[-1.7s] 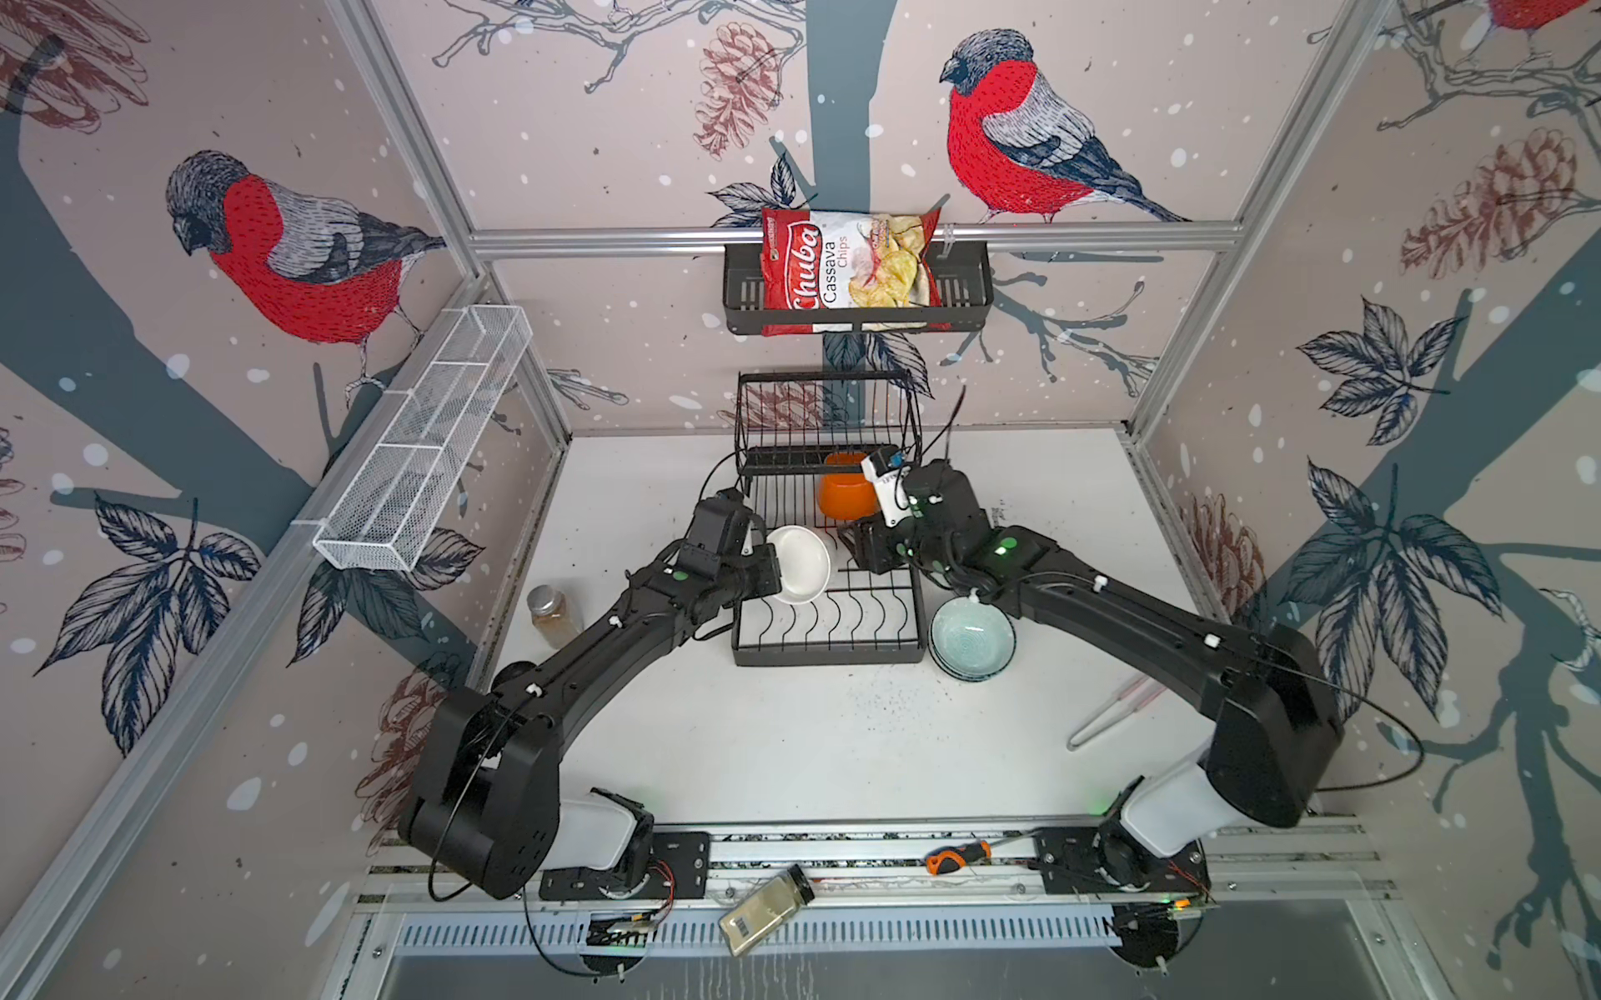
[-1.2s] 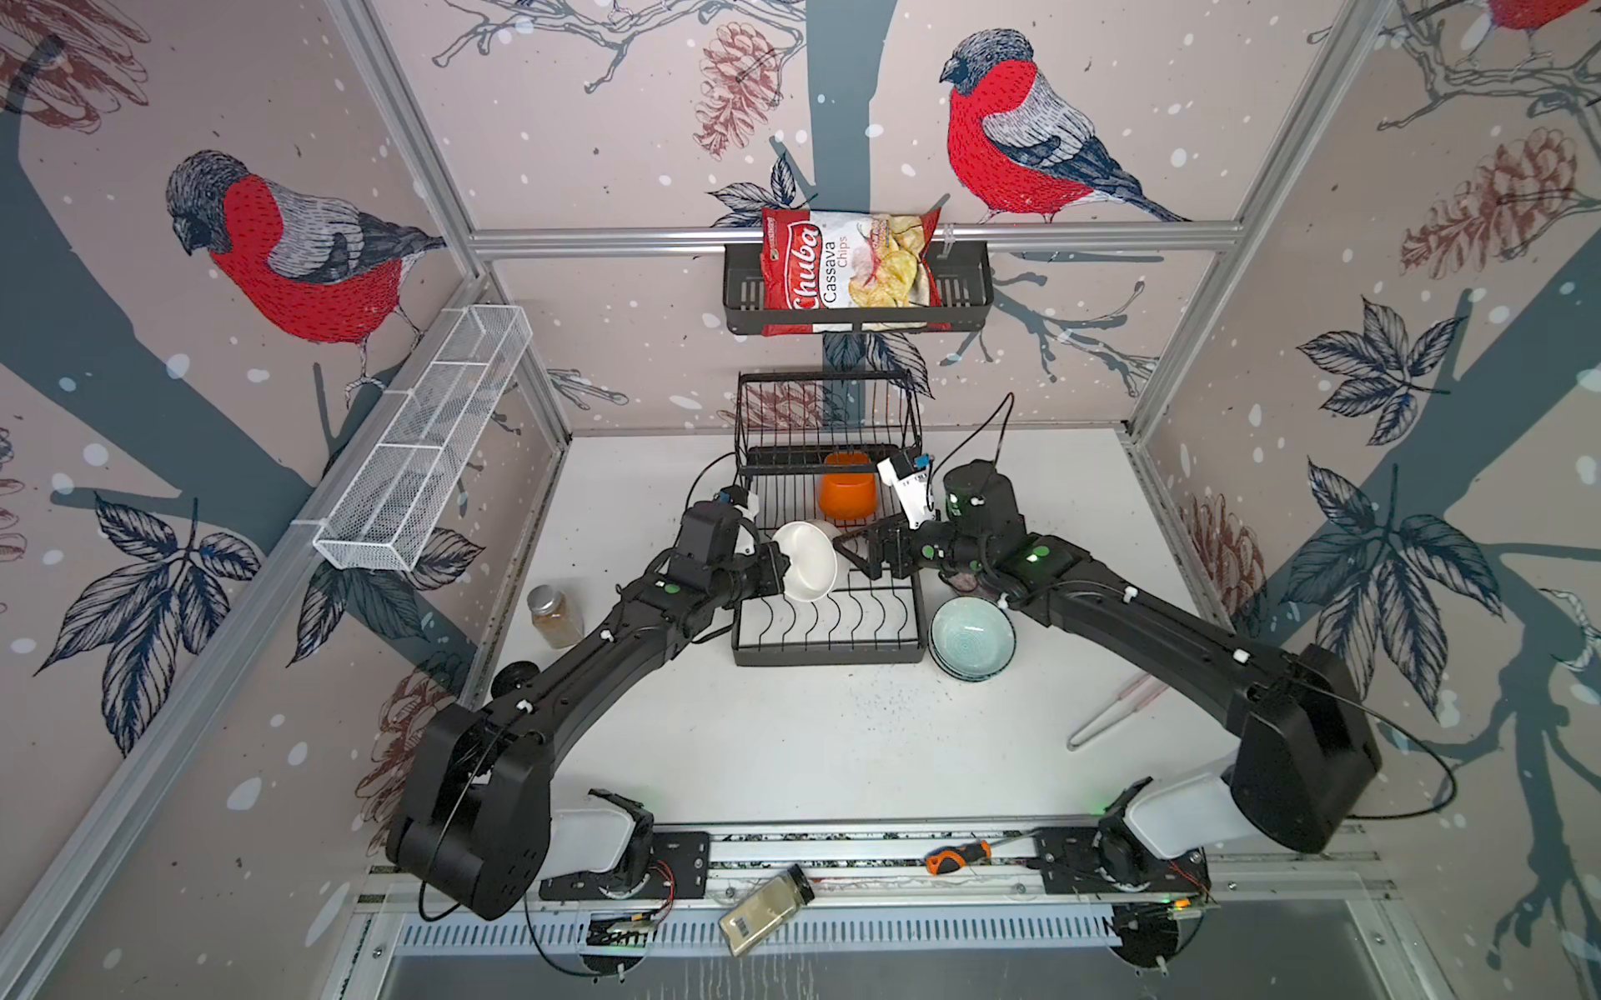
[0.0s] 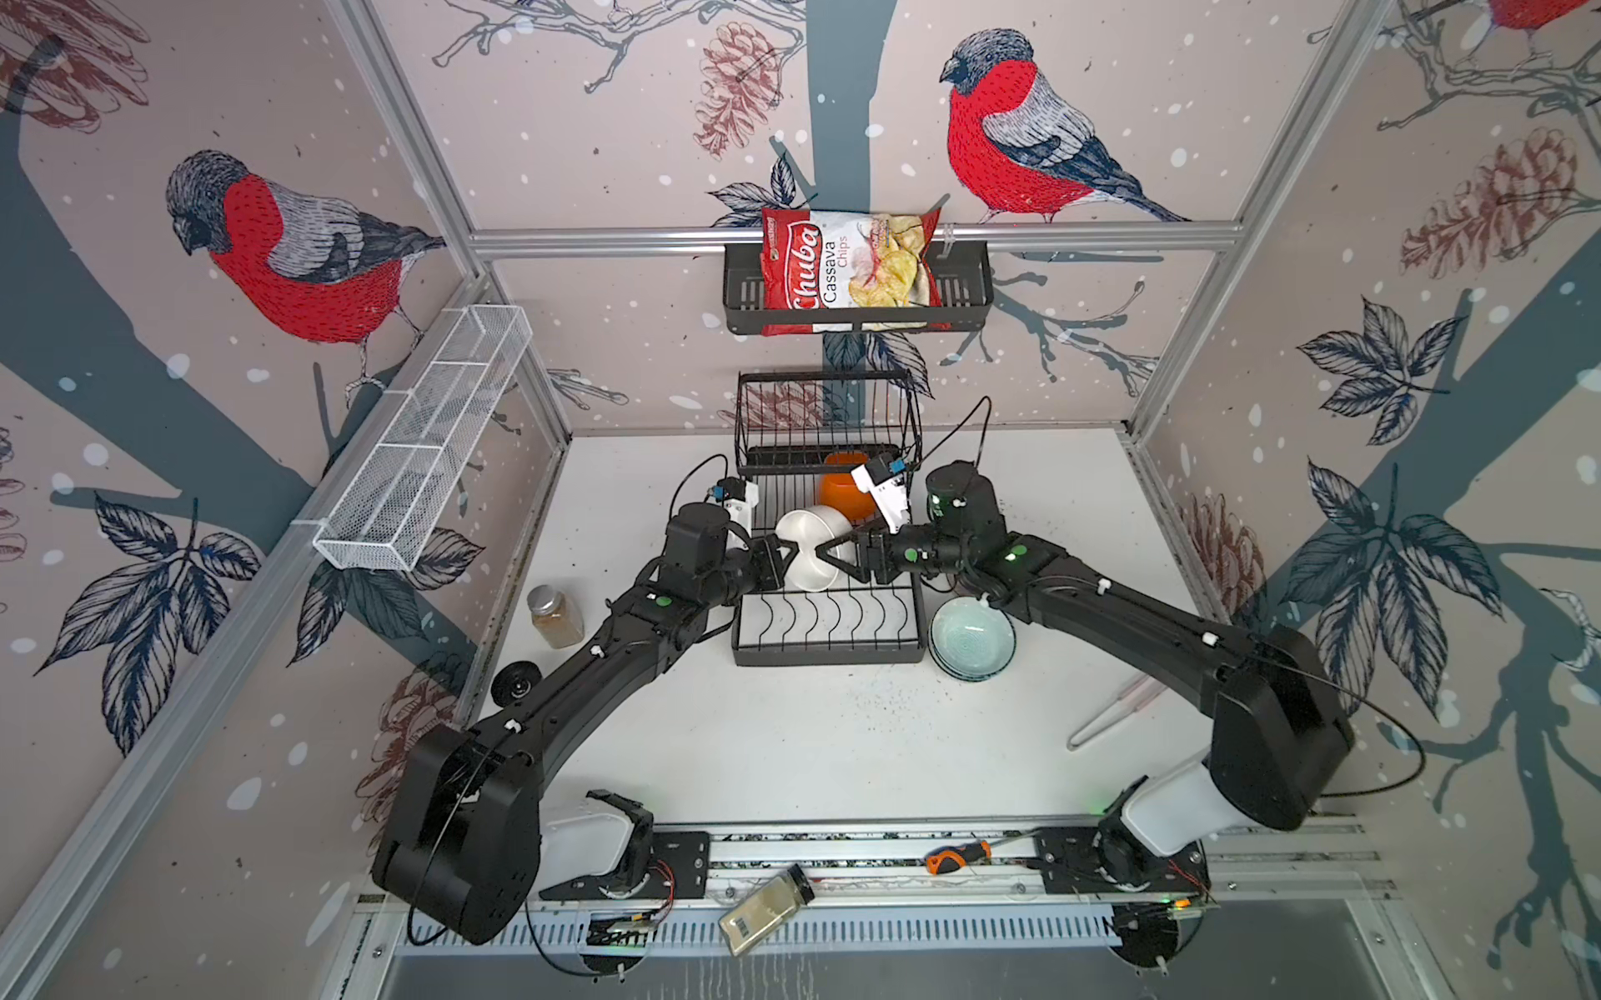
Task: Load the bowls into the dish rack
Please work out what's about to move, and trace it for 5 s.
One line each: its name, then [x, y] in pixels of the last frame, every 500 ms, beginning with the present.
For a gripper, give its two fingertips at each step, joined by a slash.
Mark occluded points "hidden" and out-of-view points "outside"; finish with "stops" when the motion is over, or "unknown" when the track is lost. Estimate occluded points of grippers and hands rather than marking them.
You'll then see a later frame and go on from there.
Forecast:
white bowl: [813, 547] [813, 550] [821, 552] [822, 552] [813, 549] [800, 541] [797, 530] [797, 517] [801, 504] stops
robot's left gripper: [794, 547]/[797, 547] [791, 548]/[800, 547] [778, 555]/[798, 551] [741, 574]/[764, 568] [724, 609]/[747, 604] [729, 622]/[738, 620] stops
robot's right gripper: [818, 551]/[835, 541] [816, 553]/[836, 542] [821, 557]/[846, 545] [816, 560]/[842, 543] [800, 562]/[825, 538] [792, 550]/[814, 523] [787, 541]/[804, 514] [781, 533]/[796, 507] [791, 516]/[807, 492] stops

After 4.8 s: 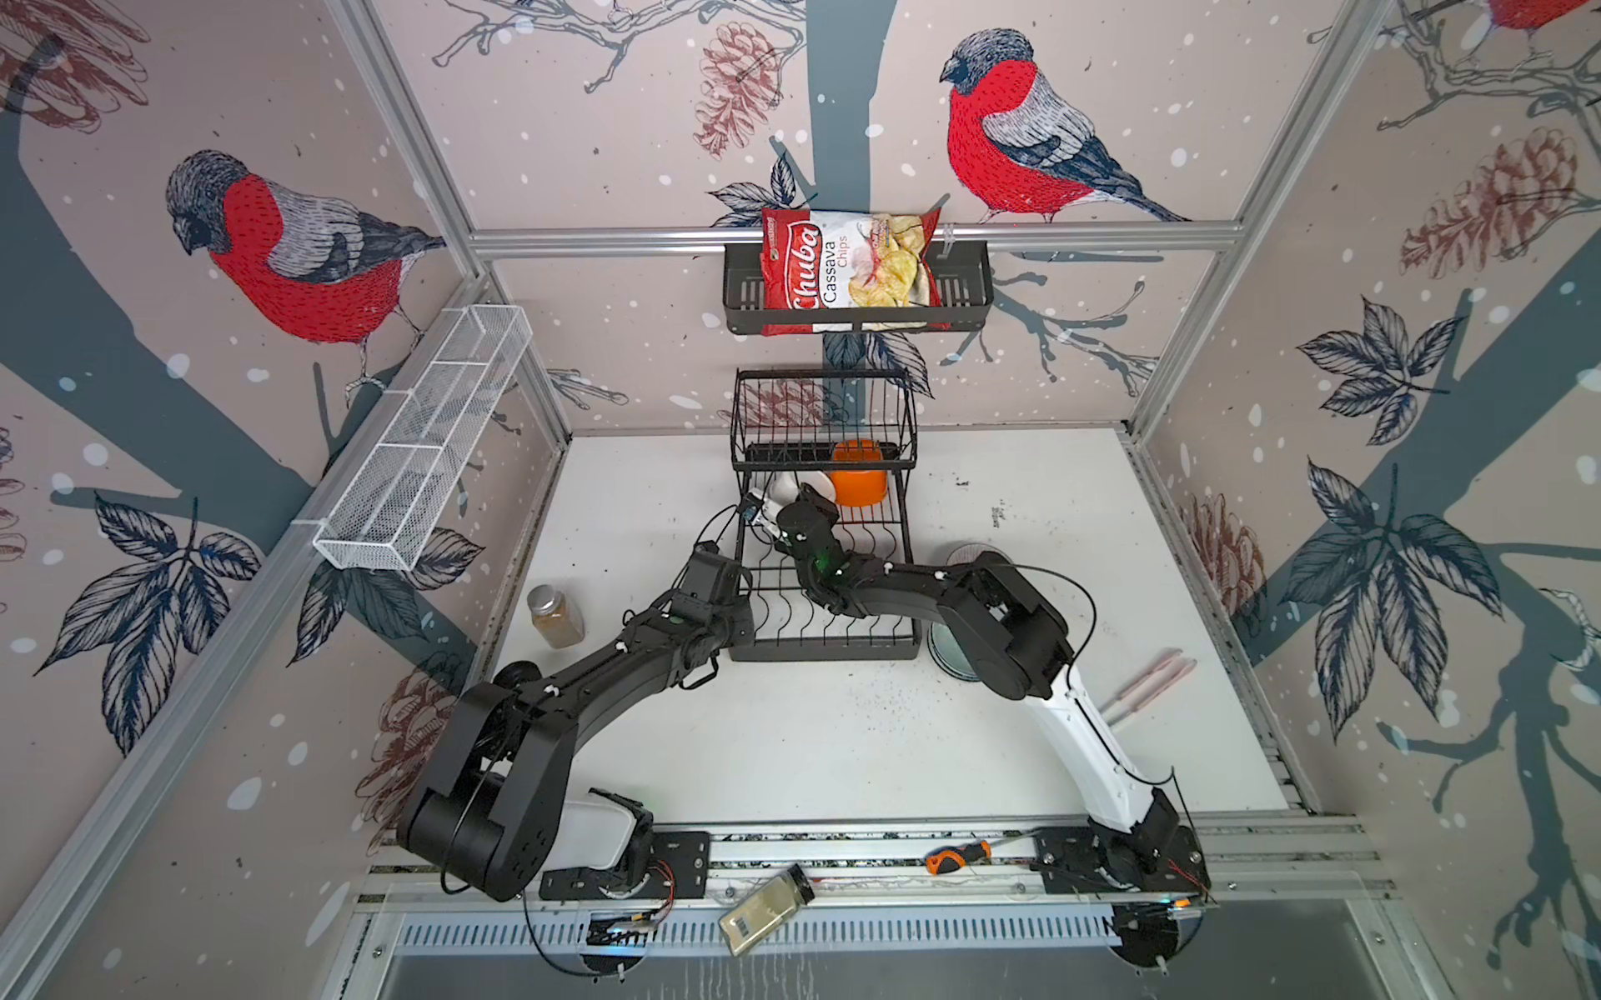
robot's right gripper: [789, 510]/[804, 486] [788, 513]/[805, 489] [787, 518]/[808, 489] [785, 520]/[808, 486] [783, 522]/[808, 484] [781, 526]/[808, 485] [779, 529]/[809, 488] [782, 526]/[814, 484] [795, 525]/[834, 484] [815, 527]/[863, 491] [846, 524]/[903, 497]

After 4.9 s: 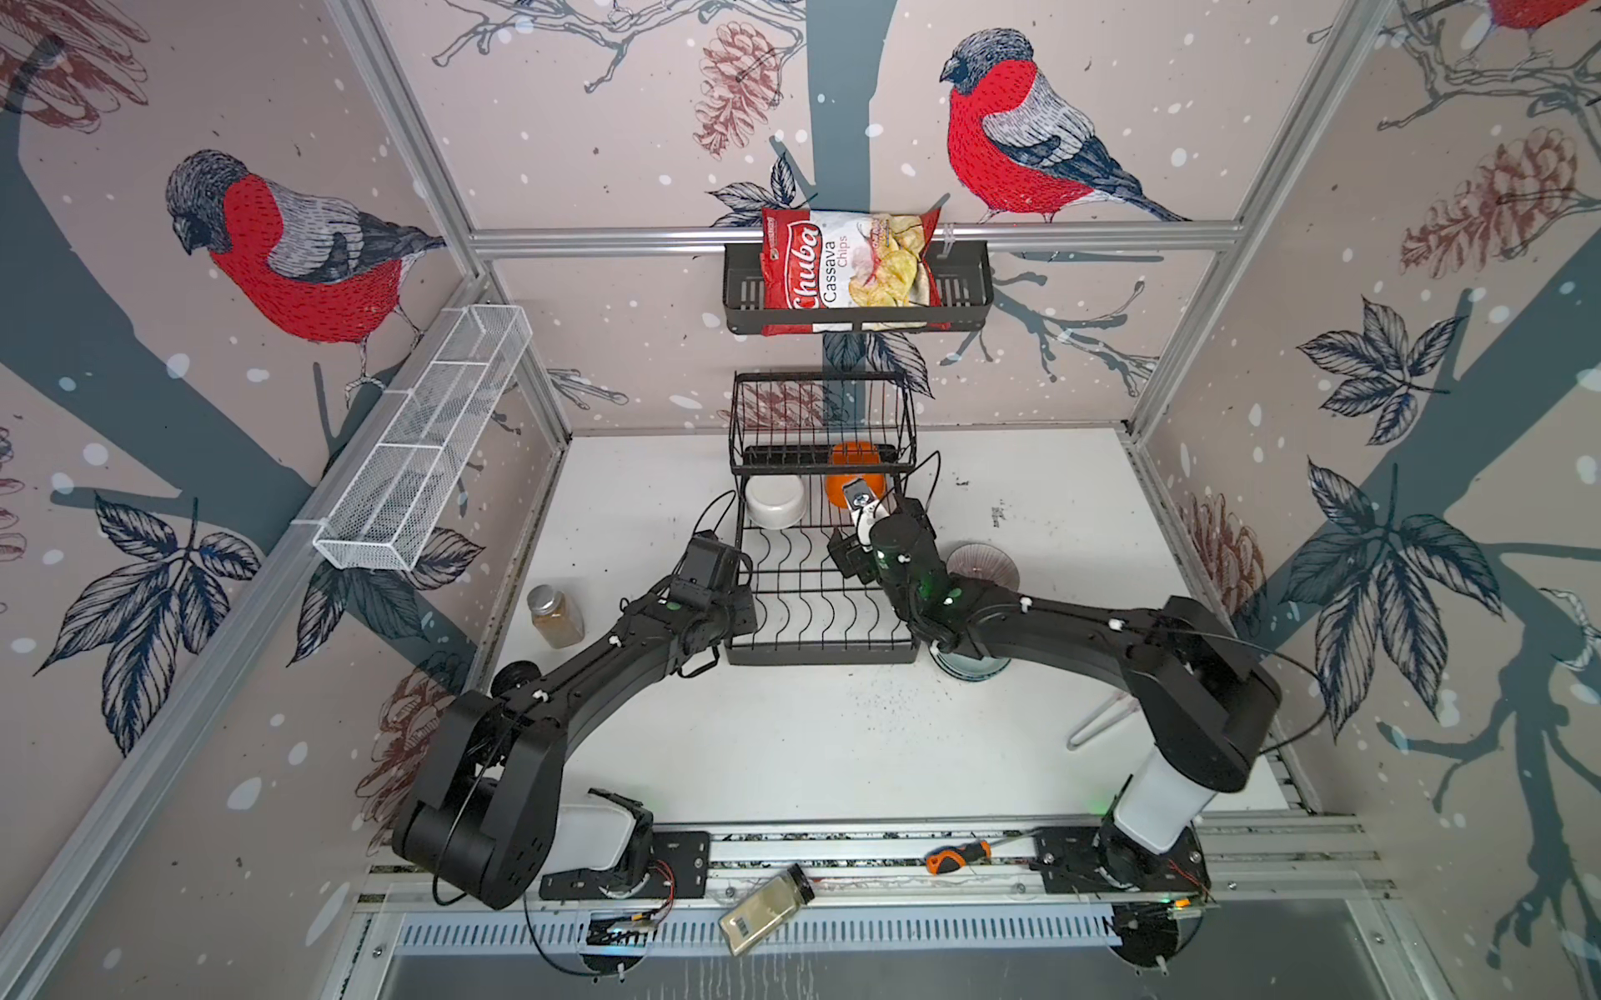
robot's left gripper: [721, 612]/[751, 606] [713, 594]/[758, 585] [721, 576]/[768, 568] [794, 573]/[840, 572] [864, 581]/[908, 588] [918, 598]/[946, 607] [933, 612]/[952, 620] [945, 613]/[950, 616] stops
robot's right gripper: [839, 528]/[894, 498] [881, 504]/[944, 488] [903, 518]/[967, 508] [946, 547]/[1008, 545] [974, 578]/[1024, 580] [1011, 575]/[1062, 584] [1023, 579]/[1074, 590] [1016, 584]/[1065, 593] stops

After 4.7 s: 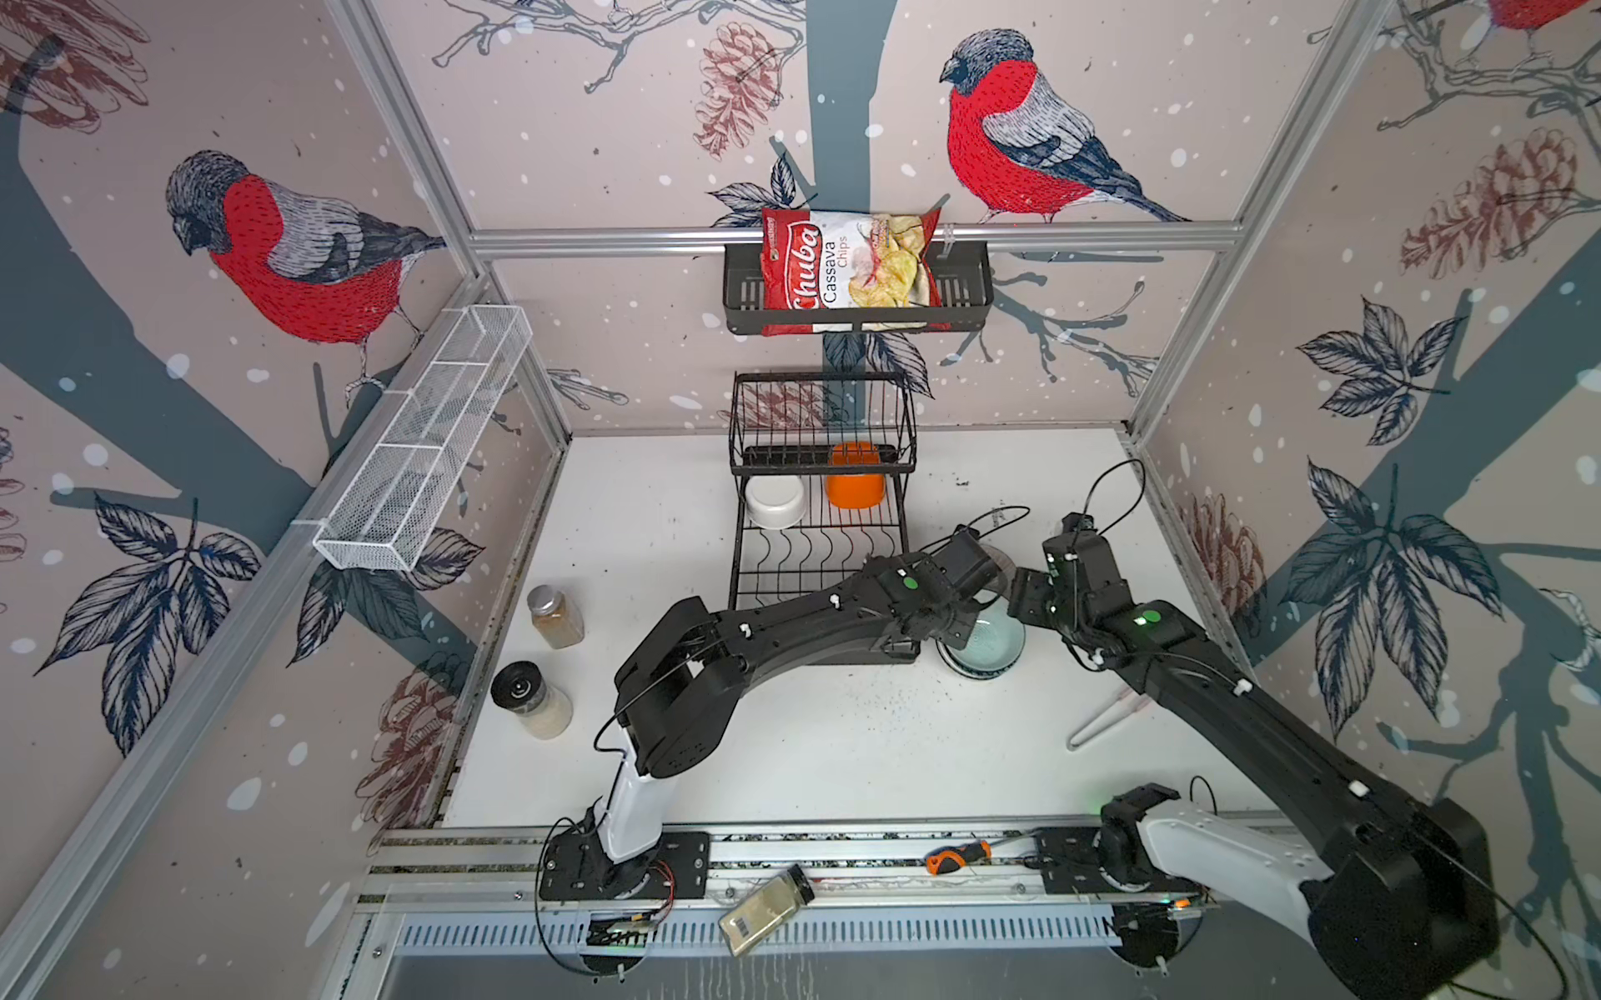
pale green bowl: [983, 632] [985, 632] [986, 632] [986, 632] [986, 632] [986, 632] [986, 632] [986, 632] [986, 629] [976, 619] [961, 605]
robot's left gripper: [947, 611]/[952, 613] [947, 612]/[953, 614] [947, 611]/[954, 615] [942, 610]/[957, 618] [945, 607]/[959, 614] [948, 609]/[956, 612] [951, 608]/[955, 610] [951, 606]/[955, 608] [955, 604]/[958, 606] [935, 596]/[938, 597] [922, 587]/[925, 588]
robot's right gripper: [1015, 584]/[1063, 594] [1012, 587]/[1060, 596] [1011, 585]/[1059, 595] [1010, 586]/[1058, 595] [1010, 587]/[1058, 595] [1010, 587]/[1058, 597] [1010, 587]/[1058, 596] [1011, 579]/[1059, 588] [1012, 577]/[1059, 588] [1008, 570]/[1055, 580] [991, 550]/[1040, 559]

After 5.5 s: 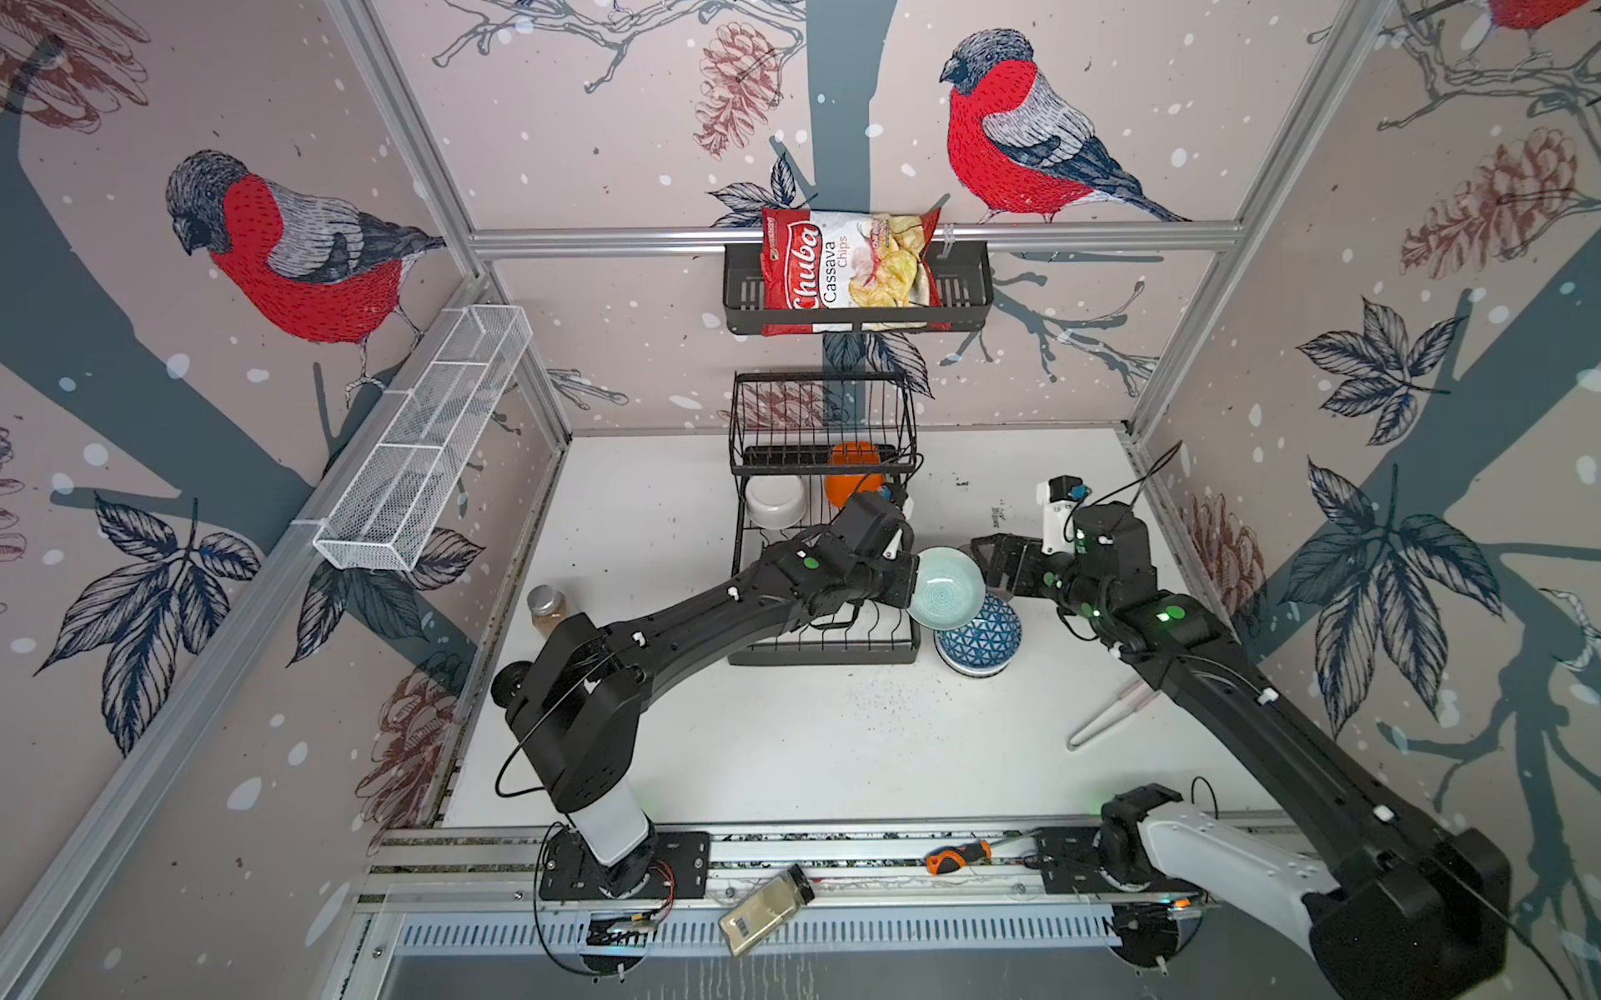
pale green bowl: [943, 587] [885, 569] [867, 558] [859, 548] [866, 542] [867, 539] [868, 537] [868, 539] [870, 545] stops
robot's left gripper: [908, 572]/[911, 572] [846, 559]/[848, 559] [833, 552]/[835, 552] [829, 542]/[831, 542] [836, 533]/[839, 533] [839, 530]/[841, 530] [841, 531]/[843, 531] [842, 536]/[844, 536] [829, 535]/[852, 535] stops
robot's right gripper: [974, 544]/[1024, 550] [922, 545]/[971, 542] [889, 549]/[932, 542] [879, 553]/[915, 547] [873, 549]/[901, 541] [865, 550]/[887, 542] stops

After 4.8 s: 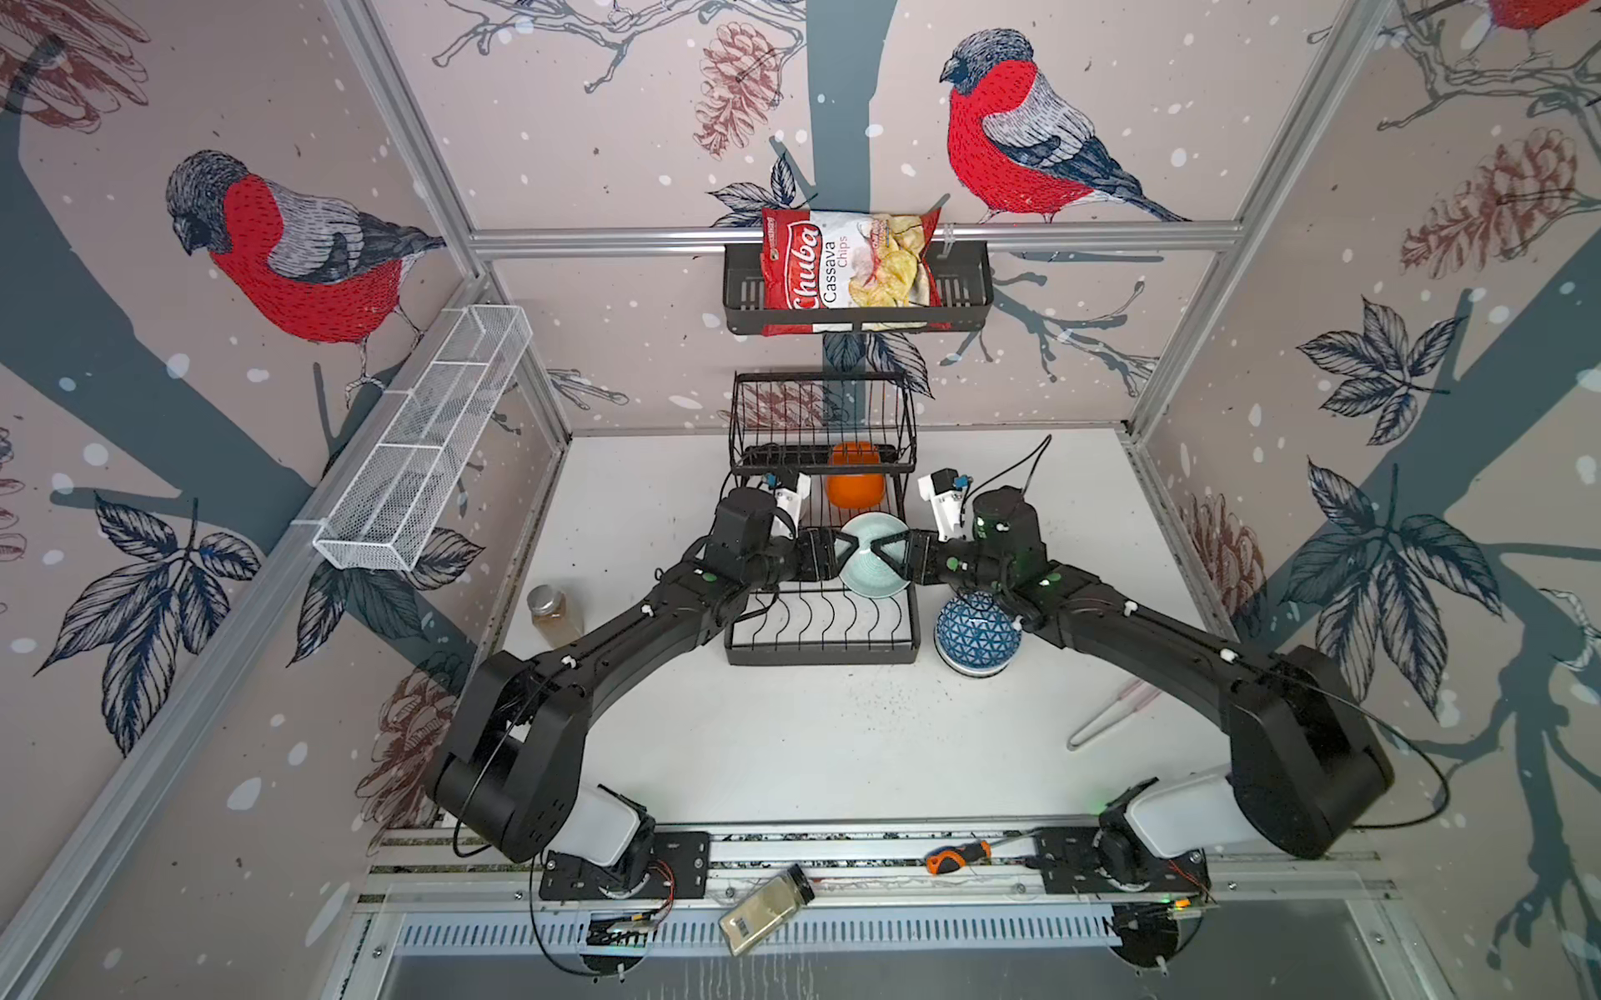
robot's left gripper: [825, 543]/[855, 542] [825, 546]/[853, 545] [823, 548]/[851, 547] [819, 549]/[848, 548] [784, 545]/[817, 543] [728, 567]/[764, 562] [705, 592]/[737, 587] [730, 603]/[734, 602] [745, 606]/[746, 606] stops
robot's right gripper: [872, 545]/[889, 545] [870, 545]/[885, 544] [868, 546]/[878, 545] [869, 552]/[875, 552] [874, 552]/[880, 551] [901, 544]/[907, 543] [909, 539]/[915, 538] [911, 533]/[918, 532] [905, 535]/[910, 534] [903, 527]/[909, 526] [897, 519]/[902, 519]

